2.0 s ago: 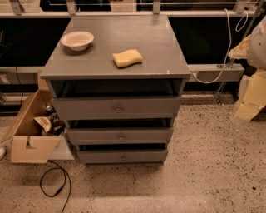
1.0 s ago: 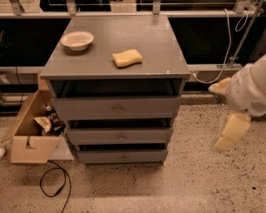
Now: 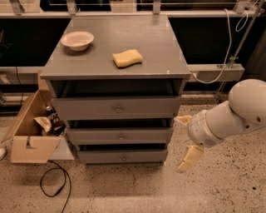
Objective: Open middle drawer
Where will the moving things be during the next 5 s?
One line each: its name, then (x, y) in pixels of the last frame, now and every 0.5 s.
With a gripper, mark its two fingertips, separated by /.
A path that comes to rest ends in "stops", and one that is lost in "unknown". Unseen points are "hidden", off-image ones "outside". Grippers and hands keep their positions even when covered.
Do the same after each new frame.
robot gripper: (175, 119)/(179, 171) (165, 128)/(170, 173) (155, 136)/(162, 175) (151, 135)/(155, 172) (148, 134)/(153, 170) (147, 128)/(152, 162) (146, 122)/(151, 155) (144, 124)/(149, 153) (144, 126)/(148, 149) (145, 129)/(147, 145) (145, 130)/(147, 144)

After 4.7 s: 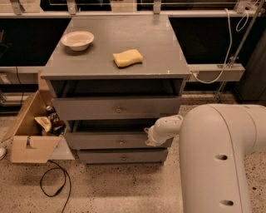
gray drawer with round knob: (121, 133) (121, 133) (121, 134) (121, 133) (121, 133) (120, 135) (120, 138) (120, 140) stops
robot gripper: (145, 129)/(147, 143) (145, 130)/(147, 144) (145, 131)/(147, 145) (145, 129)/(150, 156) (144, 126)/(151, 159) (145, 130)/(149, 156) (145, 135)/(148, 153) (145, 137)/(148, 154) (146, 135)/(151, 162) (148, 135)/(154, 169) (149, 140)/(154, 173)

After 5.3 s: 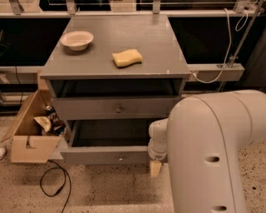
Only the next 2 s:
gray drawer with round knob: (120, 141) (120, 144) (120, 149) stops
robot gripper: (150, 142)/(154, 176) (152, 150)/(154, 175) (153, 160)/(154, 171) stops

